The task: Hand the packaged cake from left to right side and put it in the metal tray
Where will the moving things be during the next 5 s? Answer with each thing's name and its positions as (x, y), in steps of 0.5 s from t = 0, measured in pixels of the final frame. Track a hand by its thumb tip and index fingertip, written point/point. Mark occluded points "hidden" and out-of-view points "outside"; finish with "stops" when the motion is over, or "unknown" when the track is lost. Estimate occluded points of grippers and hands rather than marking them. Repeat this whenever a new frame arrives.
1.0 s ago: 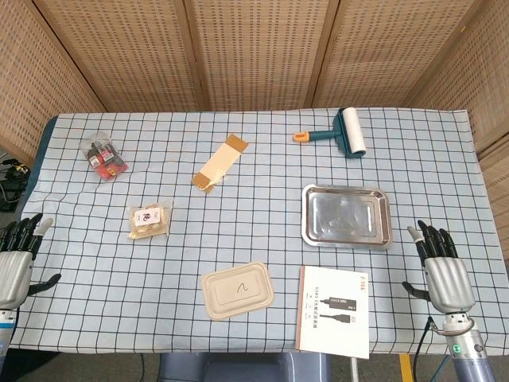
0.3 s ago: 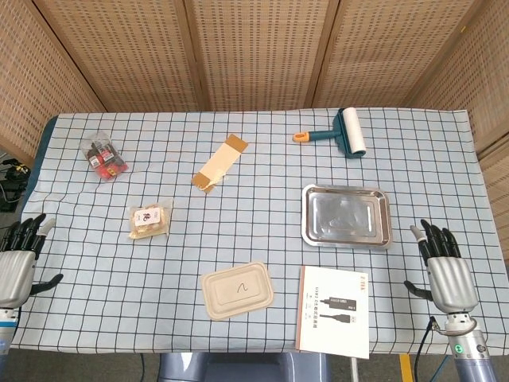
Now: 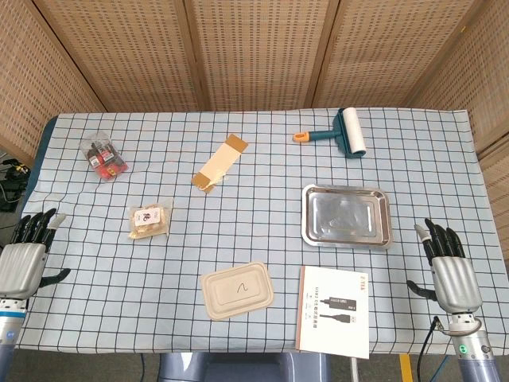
cake in clear wrapper: (150, 220) (150, 220) (150, 220) (165, 211) (213, 203) (266, 208) (277, 214) stops
left robot hand: (69, 271)/(64, 216) (106, 240)/(109, 187) (140, 240)/(146, 192) (153, 225)/(158, 190) (198, 215)/(206, 184) (253, 219)/(266, 183) (233, 226)/(247, 179) (135, 227)/(143, 174) (71, 261)/(60, 206) (67, 263)/(57, 207) (73, 263)/(66, 208)
right robot hand: (408, 282)/(416, 226) (410, 281)/(419, 224) (405, 282)/(414, 226) (408, 279)/(418, 223) (419, 274)/(434, 217) (434, 271)/(455, 213) (438, 270)/(461, 213) (434, 268)/(455, 213) (398, 263)/(409, 207) (309, 251)/(298, 198) (280, 241)/(269, 192)

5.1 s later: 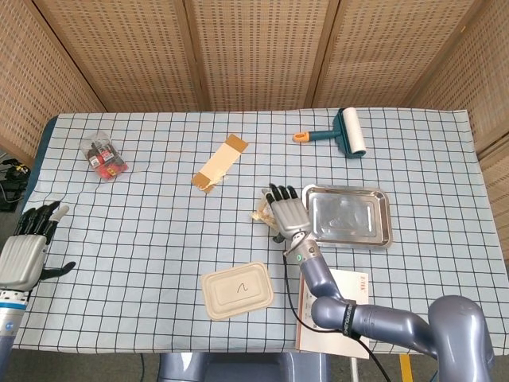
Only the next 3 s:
cake in clear wrapper: (277, 214) (276, 217) (285, 223) (322, 204) (345, 212) (340, 215) (340, 215)
right robot hand: (274, 239)/(263, 190) (273, 240)/(264, 200) (276, 236)/(271, 203) (313, 217)/(309, 182) (343, 224)/(345, 188) (346, 230)/(348, 185) (352, 235)/(352, 182)

